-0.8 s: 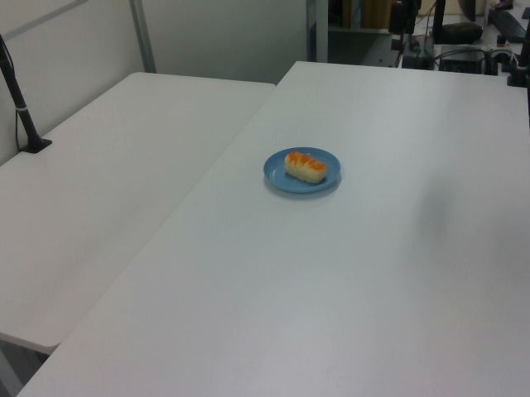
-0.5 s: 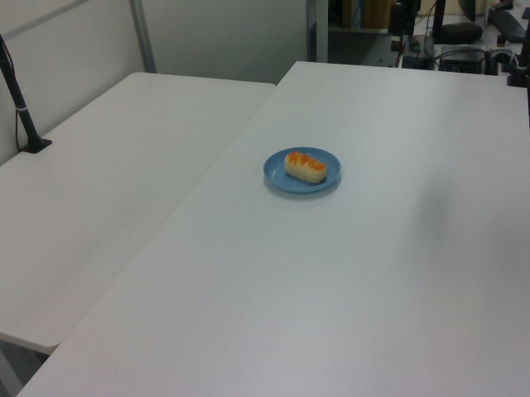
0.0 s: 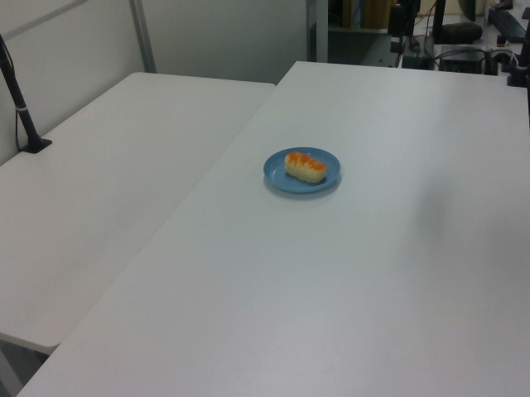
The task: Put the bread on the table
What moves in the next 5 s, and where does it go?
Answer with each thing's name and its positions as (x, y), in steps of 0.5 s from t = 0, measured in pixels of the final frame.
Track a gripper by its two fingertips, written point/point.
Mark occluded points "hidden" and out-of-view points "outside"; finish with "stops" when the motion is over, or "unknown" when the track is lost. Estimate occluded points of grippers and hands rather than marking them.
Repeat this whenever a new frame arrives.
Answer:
black robot gripper: (396, 51)/(407, 36) (395, 52)/(407, 37) (395, 53)/(407, 38) (396, 54)/(407, 38) (396, 55)/(407, 39) (396, 56)/(407, 40) (380, 71)/(392, 54) (345, 100)/(363, 83) (320, 135)/(341, 119) (302, 163)/(324, 148) (300, 171)/(313, 159)

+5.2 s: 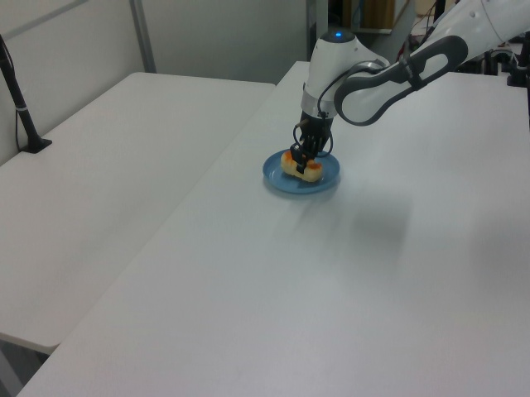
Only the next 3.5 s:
golden bread roll: (301, 166) (324, 118) (366, 100) (397, 126) (402, 137) (407, 141) stops
black robot gripper: (300, 171)/(308, 162) (324, 123)/(331, 113) (368, 104)/(370, 95) (401, 130)/(400, 121) (407, 141)/(405, 131) (412, 140)/(409, 124) (416, 104)/(413, 86) (416, 50)/(413, 36)

